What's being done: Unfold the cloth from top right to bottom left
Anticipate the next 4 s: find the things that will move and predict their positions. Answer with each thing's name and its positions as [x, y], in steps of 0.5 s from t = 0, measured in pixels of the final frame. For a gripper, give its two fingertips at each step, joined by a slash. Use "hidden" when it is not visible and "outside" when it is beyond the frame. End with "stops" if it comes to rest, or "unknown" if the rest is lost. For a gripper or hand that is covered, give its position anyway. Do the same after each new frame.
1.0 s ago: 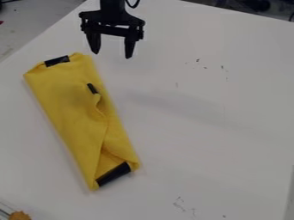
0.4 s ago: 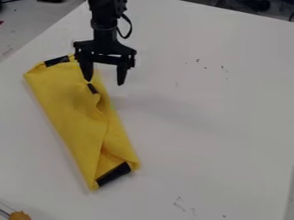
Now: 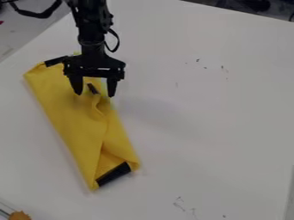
yellow cloth with black tape: [84, 118] [84, 118] [83, 118] [77, 123] [68, 130] [57, 137] [54, 139] stops
black robot gripper: [79, 95]/[111, 97] [84, 97]/[98, 98] [75, 85]/[84, 85] [35, 121]/[44, 119] [11, 143]/[21, 140] outside outside outside outside

